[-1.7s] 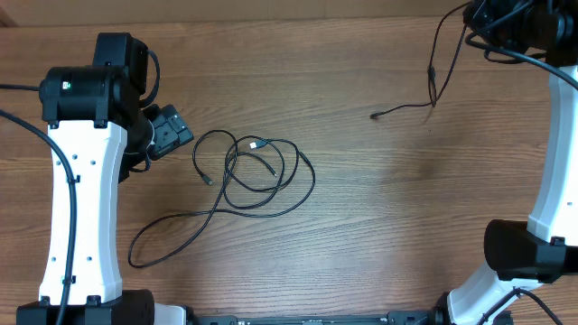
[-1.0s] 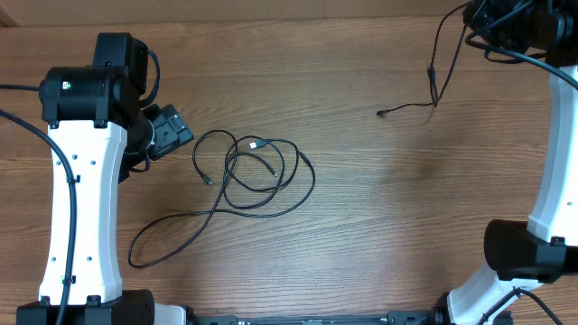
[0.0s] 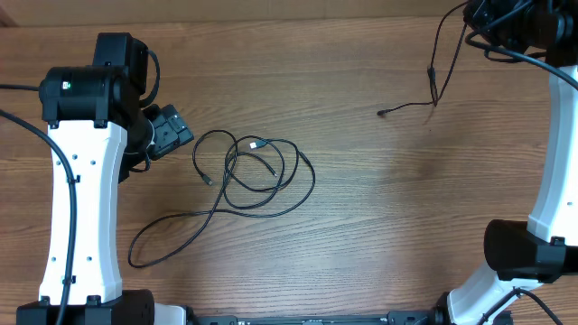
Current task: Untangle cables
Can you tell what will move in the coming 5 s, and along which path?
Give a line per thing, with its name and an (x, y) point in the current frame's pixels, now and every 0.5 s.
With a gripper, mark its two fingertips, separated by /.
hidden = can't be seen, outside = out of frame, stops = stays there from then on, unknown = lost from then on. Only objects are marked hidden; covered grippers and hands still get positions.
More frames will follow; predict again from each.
short black cable: (436, 70) (434, 68) (424, 63) (379, 61) (424, 56) (390, 59) (374, 59) (418, 58) (433, 88) (433, 92) (433, 94)
robot's right gripper: (469, 14)/(469, 14) (469, 14)/(469, 14) (433, 14)/(433, 14) (420, 5)/(420, 5) (448, 3)/(448, 3) (405, 2)/(405, 2) outside outside (487, 10)/(529, 27) (453, 44)/(486, 61) (434, 60)/(467, 84)

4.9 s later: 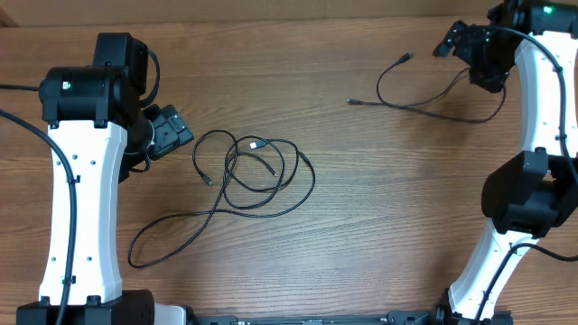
short black cable: (433, 94) (433, 94) (433, 94) (433, 94) (433, 94) (433, 94) (437, 85) (462, 61) (451, 60) (446, 58) (443, 56)
robot's right gripper: (436, 55)/(471, 79) (431, 78)/(459, 104) (439, 90)/(465, 115) (422, 99)/(444, 122) (415, 102)/(432, 123) (420, 103)/(429, 114) (455, 57)/(455, 57) (505, 8)/(518, 19) (459, 52)/(489, 74) (419, 81)/(445, 101) (390, 80)/(413, 97)

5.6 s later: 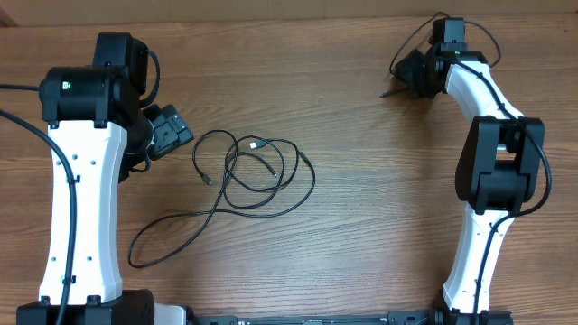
robot's right gripper: (398, 74)/(409, 83) (399, 84)/(411, 93) (391, 82)/(403, 91) (389, 66)/(403, 75) (452, 29)/(472, 46) (411, 43)/(435, 57) (357, 42)/(382, 47) (380, 60)/(384, 62) (406, 37)/(446, 43) (401, 68)/(439, 78) (378, 82)/(414, 97)

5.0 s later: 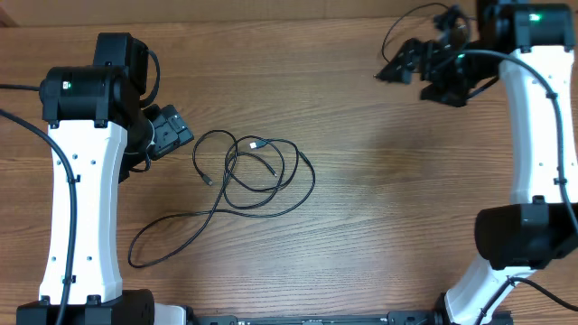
black cable with silver USB plug: (261, 171) (261, 171) (261, 171) (261, 171) (261, 171) (261, 171) (262, 167) (270, 137) (317, 81) (465, 96) (477, 104)
robot's right gripper: (378, 82)/(414, 97) (295, 135)/(331, 127) (269, 169)/(300, 154) (265, 162)/(299, 149) (272, 153)/(298, 143) (273, 161)/(289, 155) (280, 164)/(280, 164) (283, 123)/(283, 123) (347, 51)/(347, 51) (522, 46)/(522, 46) (509, 52)/(509, 52)

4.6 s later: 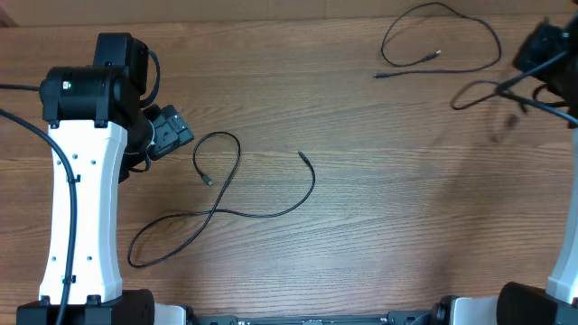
black cable with silver USB plug: (495, 99) (472, 106) (451, 121) (443, 138) (443, 138) (442, 138) stops
robot's right gripper: (539, 48)/(539, 48) (497, 58)/(497, 58) (452, 82)/(452, 82) (454, 99)/(467, 109) (444, 94)/(459, 105) (428, 110)/(438, 115) (416, 115)/(418, 117) (445, 71)/(465, 84) (396, 92)/(433, 107) (403, 91)/(442, 108) (407, 95)/(449, 113)

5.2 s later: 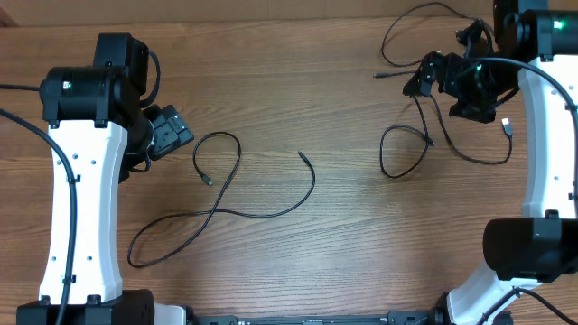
black cable with silver USB plug: (438, 137) (438, 137) (438, 137) (435, 133) (433, 126) (435, 121) (436, 125) (436, 125) stops
robot's right gripper: (408, 93)/(449, 110) (413, 84)/(455, 98) (416, 118)/(442, 126) (419, 129)/(428, 132) (418, 118)/(418, 118) (421, 95)/(421, 95) (426, 112)/(426, 112) (441, 120)/(441, 120) (435, 134)/(435, 134) (412, 138)/(447, 149) (450, 76)/(494, 94)

